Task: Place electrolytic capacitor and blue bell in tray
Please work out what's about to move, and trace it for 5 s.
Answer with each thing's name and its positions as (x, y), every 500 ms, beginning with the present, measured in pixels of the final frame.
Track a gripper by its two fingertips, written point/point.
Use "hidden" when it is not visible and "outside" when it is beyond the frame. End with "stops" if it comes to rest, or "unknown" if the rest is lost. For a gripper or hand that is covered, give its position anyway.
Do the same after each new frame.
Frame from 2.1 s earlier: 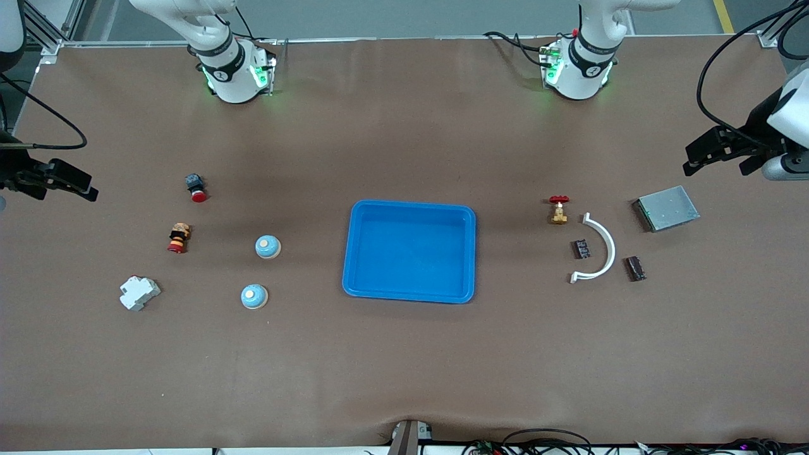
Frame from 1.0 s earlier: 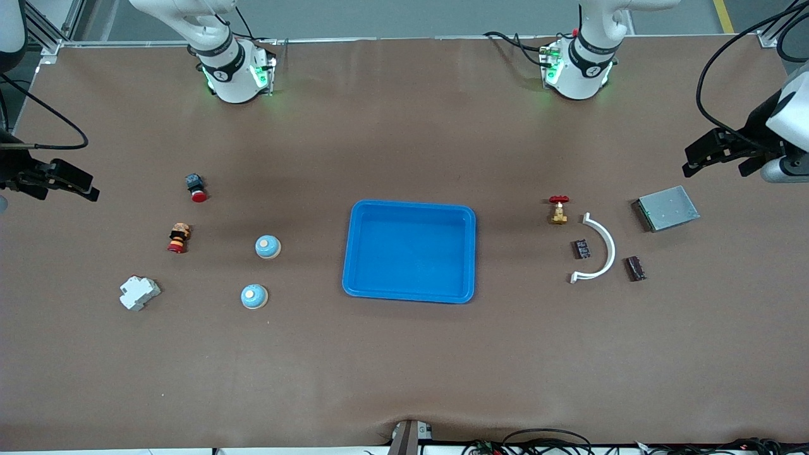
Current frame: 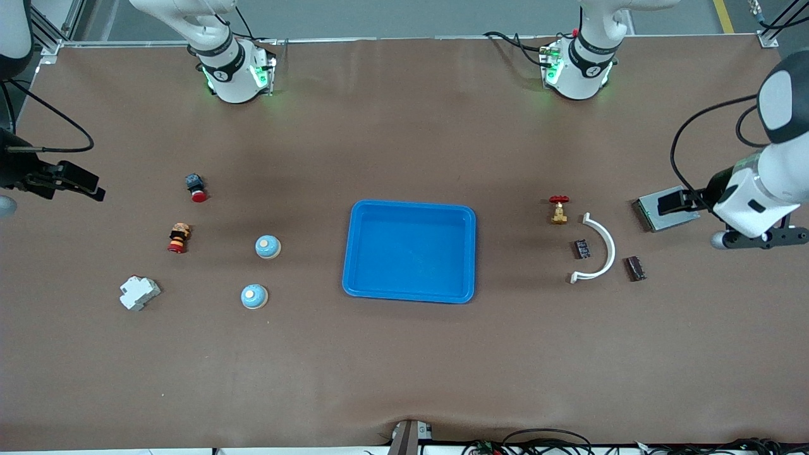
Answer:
blue bell: (268, 246) (268, 246) (268, 246) (268, 246) (268, 246) (268, 246) (268, 246) (268, 246) (273, 246) (306, 233) (343, 226)
robot's left gripper: (661, 210)/(706, 207) (659, 238)/(700, 233) (645, 261)/(683, 256) (644, 271)/(680, 266) (635, 269)/(668, 260) (626, 274)/(659, 266) (623, 275)/(654, 267) (624, 275)/(648, 268) (629, 274)/(639, 271) (632, 276)/(642, 273) (642, 275)/(652, 271)
robot's right gripper: (55, 195)/(102, 197) (101, 211)/(141, 213) (174, 220)/(209, 226) (220, 229)/(252, 237) (243, 239)/(274, 246) (248, 243)/(278, 249) (250, 246)/(280, 252) (253, 247)/(279, 253) (262, 247)/(283, 251) (297, 233)/(318, 239) (336, 224)/(356, 232)

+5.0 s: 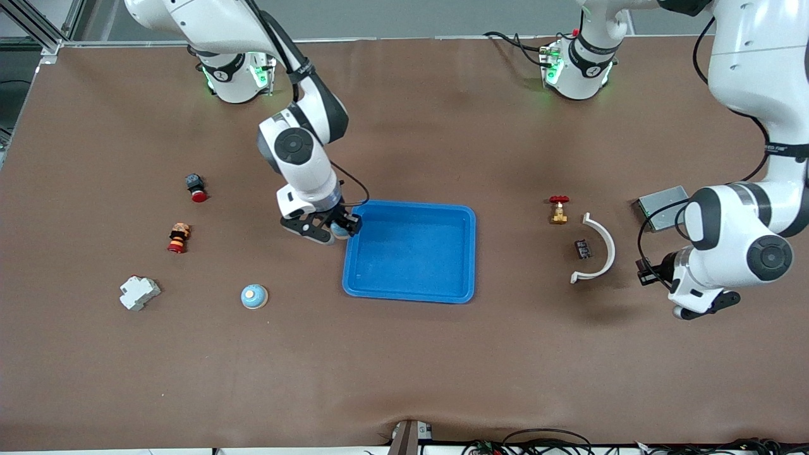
blue bell: (340, 226) (370, 228) (381, 233) stops
black electrolytic capacitor: (645, 272) (611, 274) (538, 265) (492, 258) (465, 252) hidden hidden hidden hidden hidden (453, 231)
robot's left gripper: (642, 275)/(652, 272) (608, 277)/(618, 270) (534, 263)/(543, 255) (492, 255)/(500, 246) (461, 246)/(467, 237) (450, 238)/(456, 229) (451, 235)/(456, 227) (450, 236)/(456, 226) (441, 241)/(458, 218) (458, 234)/(485, 209) (520, 234)/(557, 215)
robot's right gripper: (332, 225)/(353, 233) (362, 226)/(382, 235) (371, 231)/(390, 240) (370, 230)/(390, 240) (370, 226)/(398, 241) (351, 243)/(382, 256) (303, 270)/(336, 280) (276, 284)/(309, 290) (254, 292)/(288, 294) (231, 299)/(265, 298) (234, 298)/(268, 296)

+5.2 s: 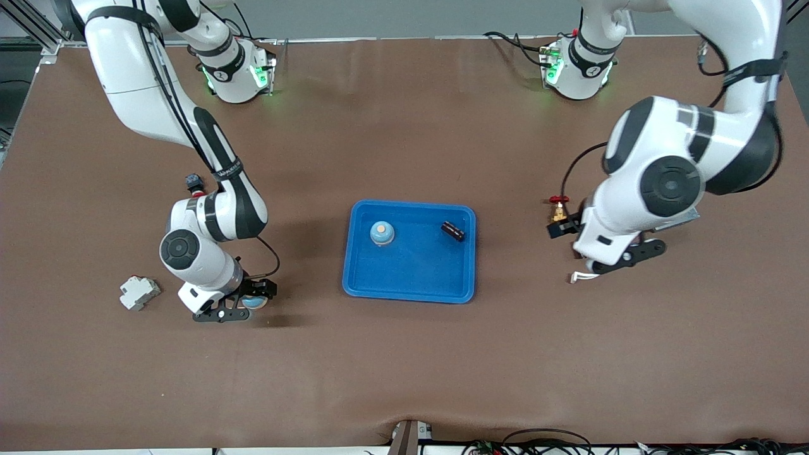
blue bell: (254, 297) (254, 297) (254, 297) (267, 294) (305, 281) (339, 267) (362, 258) (373, 257) (375, 260) stops
robot's left gripper: (557, 230)/(597, 216) (587, 234)/(627, 227) (580, 237)/(618, 233) (575, 243)/(610, 239) (569, 256)/(601, 248) (570, 259)/(600, 248) (566, 257)/(596, 246) (563, 255)/(593, 243) (561, 253)/(590, 242) (565, 252)/(585, 245) (570, 251)/(580, 247)
robot's right gripper: (236, 297)/(269, 296) (237, 298)/(270, 295) (239, 298)/(269, 295) (254, 295)/(277, 295) (292, 280)/(315, 284) (328, 263)/(350, 269) (353, 250)/(374, 258) (367, 252)/(387, 261) (368, 255)/(388, 265) stops

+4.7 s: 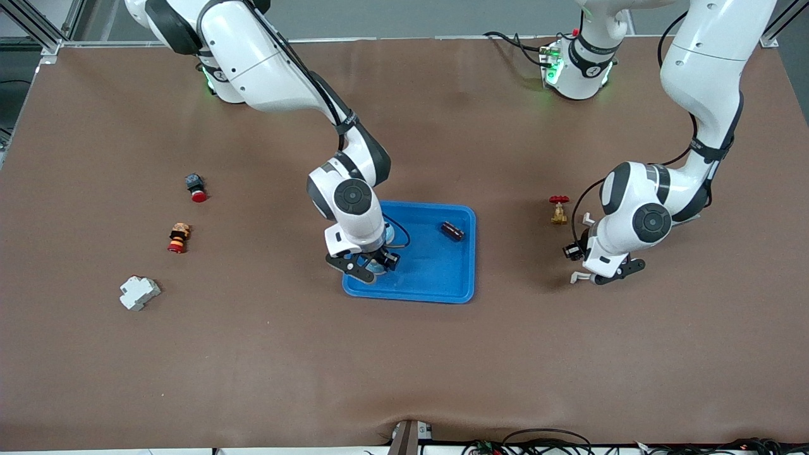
black electrolytic capacitor: (576, 250) (573, 254) (559, 259) (518, 266) (485, 270) (462, 270) hidden hidden hidden hidden hidden
robot's left gripper: (570, 251)/(580, 247) (570, 254)/(581, 249) (562, 257)/(573, 251) (519, 262)/(529, 254) (485, 268)/(494, 259) (463, 266)/(472, 257) (447, 272)/(455, 263) (438, 266)/(446, 257) (440, 268)/(448, 259) stops
robot's right gripper: (367, 258)/(387, 267) (362, 257)/(389, 271) (360, 258)/(390, 273) (332, 267)/(365, 280) (271, 276)/(310, 284) (219, 268)/(260, 275) (134, 253)/(179, 255) (87, 236)/(133, 238) (73, 232)/(119, 234) (68, 227)/(114, 230) (62, 223)/(109, 224)

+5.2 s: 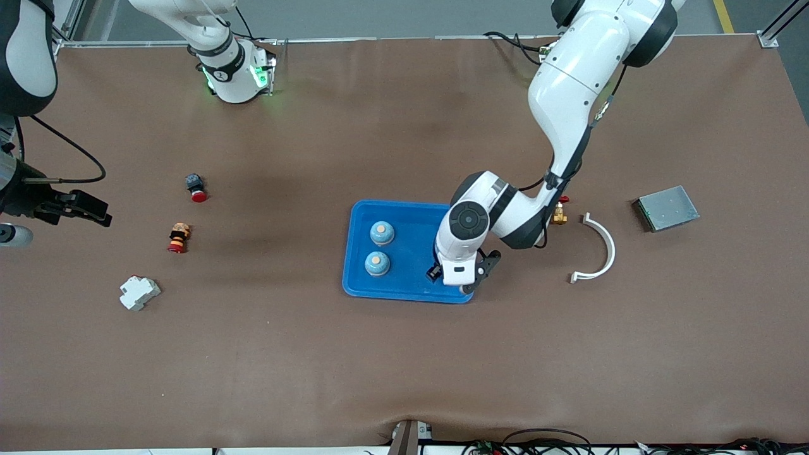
robot's left gripper: (436, 274)/(452, 255) (437, 276)/(458, 251) (459, 270)/(484, 244) (497, 256)/(529, 233) (551, 229)/(590, 213) (609, 198)/(651, 189) (650, 175)/(693, 170) (661, 168)/(705, 162) (656, 163)/(701, 157) (680, 165)/(729, 160) (694, 181)/(747, 177)
robot's right gripper: (60, 220)/(108, 222) (54, 211)/(103, 213) (57, 210)/(106, 211) (58, 209)/(106, 210) stops

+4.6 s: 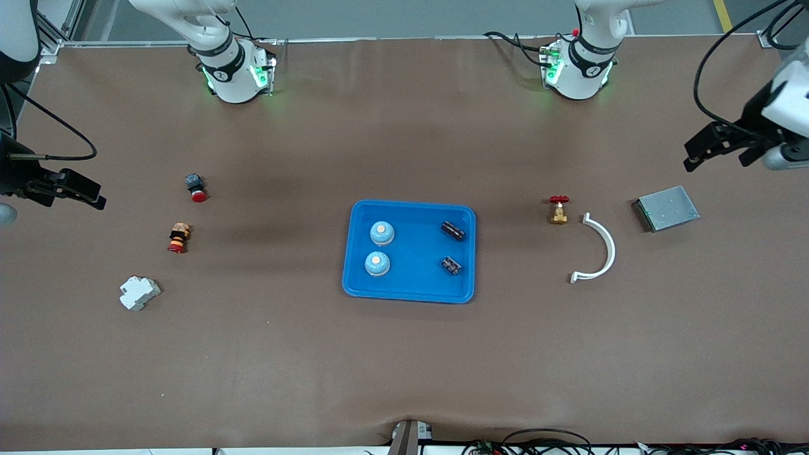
robot's left gripper: (689, 169)/(739, 164) (692, 181)/(744, 177) (692, 180)/(745, 177) (673, 178)/(732, 177) (663, 177)/(723, 168) (678, 177)/(739, 168) (687, 178)/(747, 169) (686, 179)/(746, 170) (684, 180)/(744, 171) (687, 175)/(744, 174) (701, 194)/(753, 191)

